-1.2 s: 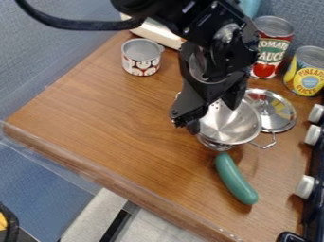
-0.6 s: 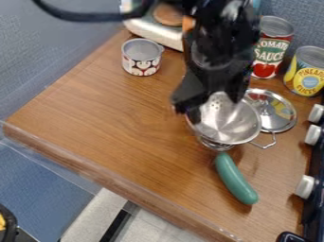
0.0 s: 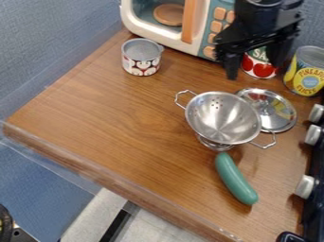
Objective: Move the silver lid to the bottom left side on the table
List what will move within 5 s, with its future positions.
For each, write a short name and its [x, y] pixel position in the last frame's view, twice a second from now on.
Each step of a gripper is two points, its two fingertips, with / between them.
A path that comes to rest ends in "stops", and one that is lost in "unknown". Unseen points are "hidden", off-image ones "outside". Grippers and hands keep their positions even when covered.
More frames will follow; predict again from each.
silver lid: [265, 110] [265, 110] [266, 110] [270, 109] [266, 108] [262, 92] [254, 64] [200, 48] [118, 72] [71, 104] [67, 117]
black robot gripper: [232, 78]/[276, 66] [247, 81]/[286, 77] [249, 95]/[284, 95] [253, 107]/[277, 109] [259, 108]/[270, 108] [259, 95]/[267, 94] [249, 68]/[258, 67] [194, 52]/[203, 50] [115, 76]/[125, 72] [69, 108]/[79, 102] [67, 120]/[76, 114]

